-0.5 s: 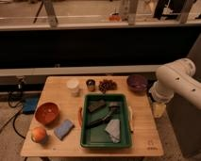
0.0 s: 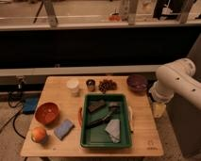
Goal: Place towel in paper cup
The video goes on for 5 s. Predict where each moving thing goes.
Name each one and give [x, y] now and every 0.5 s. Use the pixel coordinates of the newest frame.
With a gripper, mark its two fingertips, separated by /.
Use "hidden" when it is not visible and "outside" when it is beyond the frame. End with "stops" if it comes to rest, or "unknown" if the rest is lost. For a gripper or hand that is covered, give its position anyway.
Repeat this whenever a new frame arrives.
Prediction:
robot's right gripper: [154, 117]/[148, 95] [154, 117]/[148, 95] [154, 117]/[148, 95] [150, 117]/[143, 95] [149, 118]/[141, 96] [148, 119]/[139, 96] [148, 119]/[137, 97] [147, 120]/[135, 98] [145, 121]/[132, 99] [144, 121]/[129, 100] [143, 123]/[127, 103]

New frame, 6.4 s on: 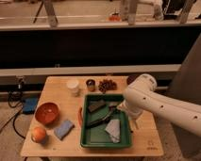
light grey towel: [113, 130] [113, 130] [113, 130] [113, 130] [113, 131] [113, 131] [112, 132] [110, 128] [107, 124] [104, 120] [101, 115]
robot's right gripper: [136, 128]/[117, 111] [129, 131]/[112, 113] [120, 137]/[107, 117] [117, 134]/[109, 120] [118, 137]/[109, 121] [118, 138]/[109, 122] [115, 135]/[111, 128] [113, 129]/[112, 127] [111, 123]/[111, 122] [108, 118]/[107, 117] [104, 114]/[103, 112]

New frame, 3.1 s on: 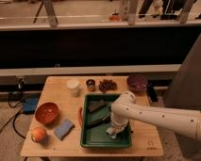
light grey towel: [112, 132] [110, 128] [107, 123] [104, 119] [101, 114] [98, 110] [95, 106] [92, 101] [89, 97] [86, 93] [84, 88]
robot's right gripper: [115, 134]/[112, 129] [113, 127]/[112, 126] [111, 122]/[110, 121] [107, 118]/[107, 117] [104, 113]/[103, 112] [100, 109]/[99, 108] [96, 105]/[96, 104] [93, 100]/[92, 99] [90, 95]/[89, 94] [87, 92]/[86, 91] [84, 88]/[83, 87]

